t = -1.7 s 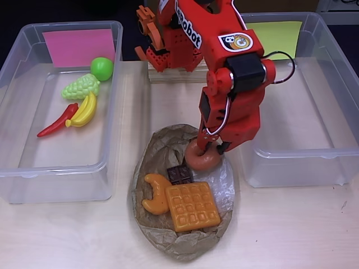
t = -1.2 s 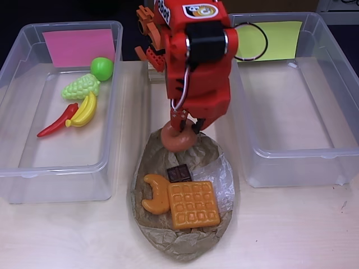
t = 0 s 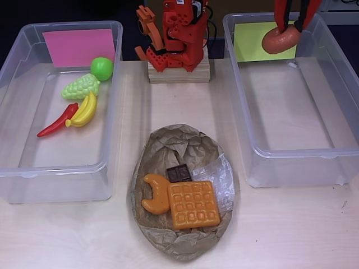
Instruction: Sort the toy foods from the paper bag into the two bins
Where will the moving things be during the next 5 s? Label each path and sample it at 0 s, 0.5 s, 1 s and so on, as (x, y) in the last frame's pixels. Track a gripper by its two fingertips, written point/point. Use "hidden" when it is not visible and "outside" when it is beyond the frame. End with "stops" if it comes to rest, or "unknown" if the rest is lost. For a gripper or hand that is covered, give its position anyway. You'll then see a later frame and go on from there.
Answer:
brown toy donut: (281, 39) (293, 76) (289, 116) (288, 120) stops
orange toy waffle: (194, 205) (194, 205) (194, 205) (194, 205) (194, 205) (194, 205) (193, 205) (191, 207) (191, 206) (190, 192) (193, 179)
orange toy croissant: (157, 194) (157, 194) (157, 194) (157, 194) (157, 194) (157, 194) (158, 193) (162, 189) (162, 189) (162, 188) (169, 191)
gripper: (298, 32)/(292, 32) (315, 78)/(308, 76) (309, 118)/(298, 114) (305, 114)/(288, 107) (291, 97)/(269, 98) (236, 144)/(208, 149) (220, 183)/(185, 190) (222, 193)/(186, 199) (221, 200)/(204, 203) (215, 180)/(206, 182) (206, 169)/(204, 170)

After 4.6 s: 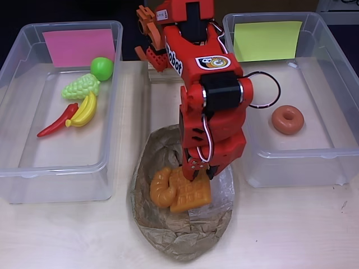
orange toy waffle: (190, 189) (194, 176) (209, 119) (248, 64) (273, 47) (274, 58) (287, 77) (287, 83) (267, 85) (263, 86) (263, 86)
orange toy croissant: (162, 188) (171, 192) (174, 195) stops
gripper: (212, 176)/(205, 177) (205, 166)/(203, 166) (219, 97)/(218, 97) (248, 28)/(246, 29) (288, 23)/(287, 23) (288, 43)/(287, 42) (304, 64)/(303, 64) (302, 73)/(291, 71) (296, 66)/(275, 60) (301, 73)/(277, 72) (285, 110)/(266, 118)

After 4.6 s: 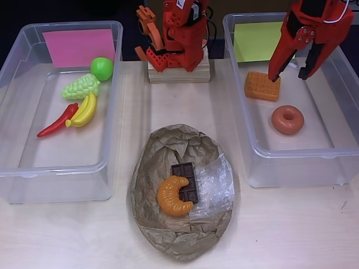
dark toy chocolate bar: (185, 184) (185, 184) (185, 184) (185, 184) (184, 185) (181, 186) (183, 184) (187, 183) (187, 183) (187, 184) (184, 174)
orange toy croissant: (173, 196) (173, 197) (172, 197) (172, 201) (170, 208) (171, 211) (174, 211) (176, 209) (176, 209) (176, 211) (174, 209)
gripper: (304, 79)/(281, 82) (251, 120)/(230, 125) (199, 169)/(174, 172) (200, 194)/(175, 198) (184, 199)/(163, 203) (175, 194)/(157, 197) (181, 189)/(181, 189) (189, 174)/(177, 176) (207, 172)/(170, 180) (205, 184)/(170, 191) (199, 173)/(185, 175)

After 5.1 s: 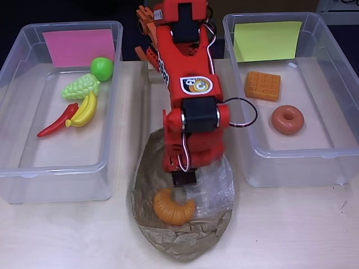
dark toy chocolate bar: (183, 171) (239, 116) (295, 62) (304, 58) (298, 73) (288, 96) stops
orange toy croissant: (173, 208) (174, 208) (174, 208) (174, 208) (174, 208) (174, 208) (174, 208) (174, 208) (174, 208) (181, 204) (190, 177)
gripper: (196, 166)/(182, 168) (226, 104)/(211, 108) (314, 54)/(299, 58) (317, 61)/(302, 63) (318, 65)/(291, 70) (313, 62)/(280, 66) (277, 103)/(253, 113) (201, 168)/(168, 183) (200, 195)/(172, 218) (186, 200)/(161, 218) (188, 187)/(176, 194)

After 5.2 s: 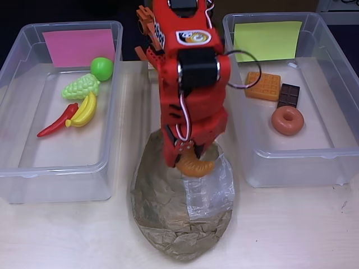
orange toy croissant: (193, 160) (243, 83) (248, 91) (254, 99) (258, 106) (259, 109) (260, 112) stops
gripper: (195, 158)/(183, 163) (245, 87)/(231, 88) (295, 64)/(283, 64) (256, 99)/(246, 98) (260, 114)/(242, 114) (272, 110)/(242, 110) (304, 80)/(301, 81) (282, 70)/(282, 70) (199, 96)/(199, 96) (179, 105)/(179, 105) (174, 115)/(174, 115)

